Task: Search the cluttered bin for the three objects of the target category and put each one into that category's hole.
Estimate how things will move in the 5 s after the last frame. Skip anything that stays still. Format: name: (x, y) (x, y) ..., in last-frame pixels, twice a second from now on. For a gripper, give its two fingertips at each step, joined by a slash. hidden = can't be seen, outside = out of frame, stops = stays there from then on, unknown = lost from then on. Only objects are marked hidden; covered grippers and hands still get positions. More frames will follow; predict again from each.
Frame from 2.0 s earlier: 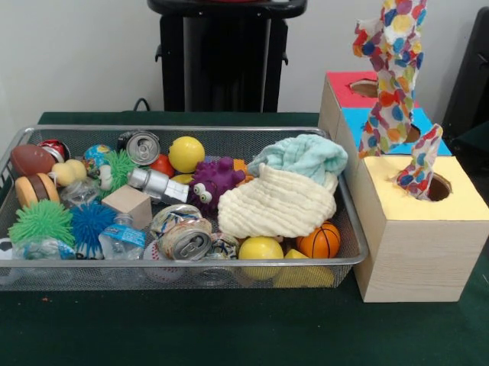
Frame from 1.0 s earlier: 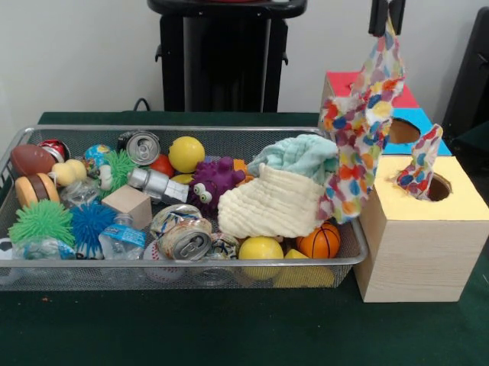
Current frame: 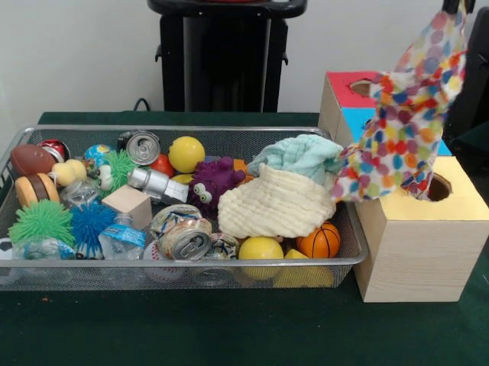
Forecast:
polka-dot tissue paper: (407, 122) (436, 51) (461, 32) (461, 40) (448, 73) (415, 99) (411, 112) (403, 116) (408, 129) (409, 141) (408, 148)
polka-dot tissue paper: (420, 167) (420, 167) (420, 167) (420, 167) (419, 168) (418, 169) (418, 171) (419, 174) stops
gripper: (434, 30)/(434, 30) outside outside outside outside outside (413, 12)/(413, 12) (414, 36)/(414, 36) (430, 65)/(430, 65) (424, 98)/(424, 98) (415, 124)/(415, 124)

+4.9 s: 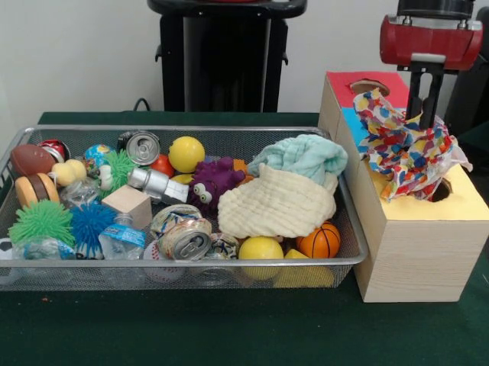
polka-dot tissue paper: (408, 147) (408, 150) (409, 150) (428, 156) (436, 158) (437, 156) (442, 143) (443, 139) stops
polka-dot tissue paper: (419, 177) (419, 178) (419, 178) hidden hidden hidden (426, 188) stops
gripper: (409, 132)/(409, 132) (409, 136)/(409, 136) (427, 139)/(427, 139) (468, 154)/(453, 154) (481, 156)/(441, 154) (484, 127)/(441, 126) outside/(447, 50) (475, 19)/(474, 19) (472, 20)/(472, 20) (448, 27)/(448, 27) (409, 53)/(409, 53)

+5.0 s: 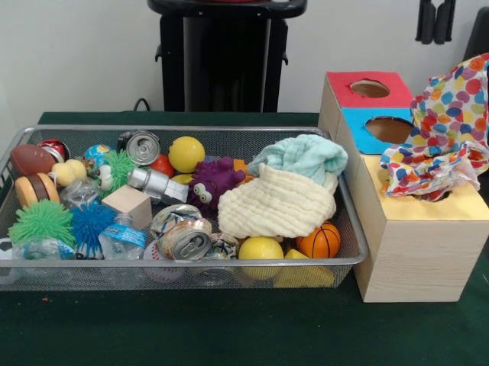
polka-dot tissue paper: (443, 139) (443, 139) (443, 139) (443, 139) (443, 139) (443, 139) (443, 139) (446, 143) (447, 147) (447, 158) (446, 165)
gripper: (424, 40)/(424, 40) (405, 70)/(405, 70) (426, 93)/(426, 93) (430, 102)/(430, 102) (431, 108)/(431, 108) (420, 133)/(420, 133) (409, 159)/(409, 159) (422, 166)/(422, 166) (420, 174)/(420, 174) (405, 197)/(405, 197) (397, 229)/(397, 229)

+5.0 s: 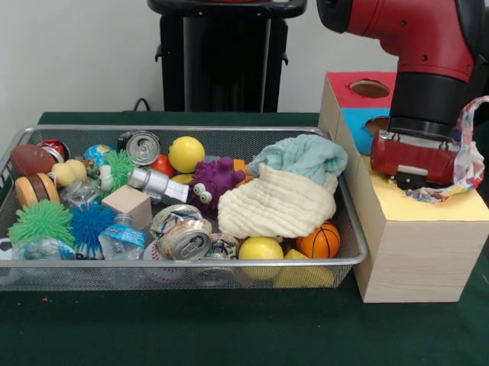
gripper: (397, 229)/(397, 229) (398, 235)/(398, 235) (398, 220)/(398, 220) (412, 123)/(412, 123) (413, 63)/(413, 63) (426, 27)/(426, 27) (471, 15)/(471, 15) outside (482, 46)/(482, 46) (473, 73)/(473, 73) (465, 93)/(465, 93)

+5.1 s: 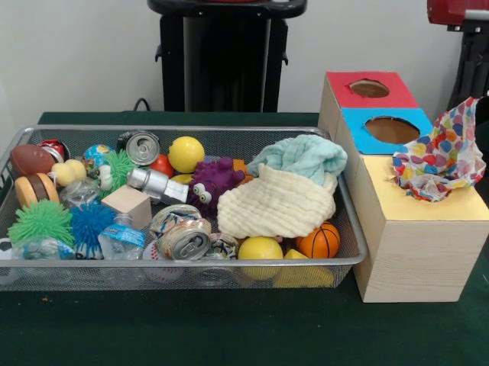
gripper: (463, 96)/(463, 96) (456, 107)/(456, 107) (451, 117)/(451, 117) (455, 121)/(455, 121) (454, 121)/(454, 121) (452, 130)/(452, 130) (463, 131)/(463, 131) (470, 94)/(470, 94) (459, 93)/(459, 93) (455, 96)/(455, 96) (448, 114)/(448, 114)

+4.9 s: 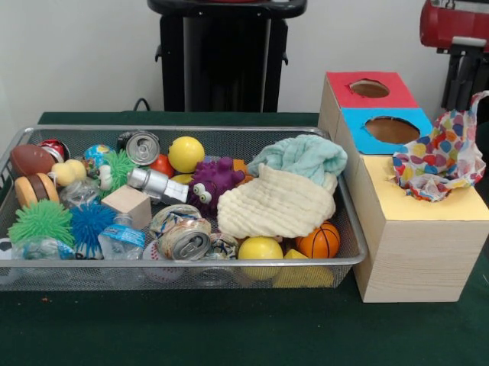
polka-dot tissue paper: (445, 157) (444, 160) (443, 162) (441, 167) (440, 169) (441, 170) (441, 171) (442, 170) (442, 170) (444, 164) (442, 162)
gripper: (449, 110)/(449, 110) (439, 138)/(439, 138) (423, 160)/(423, 160) (400, 188)/(400, 188) (403, 190)/(403, 190) (404, 192)/(404, 192) (410, 196)/(410, 196) (413, 198)/(413, 198) (411, 197)/(411, 197) (396, 179)/(396, 179) (368, 144)/(368, 144)

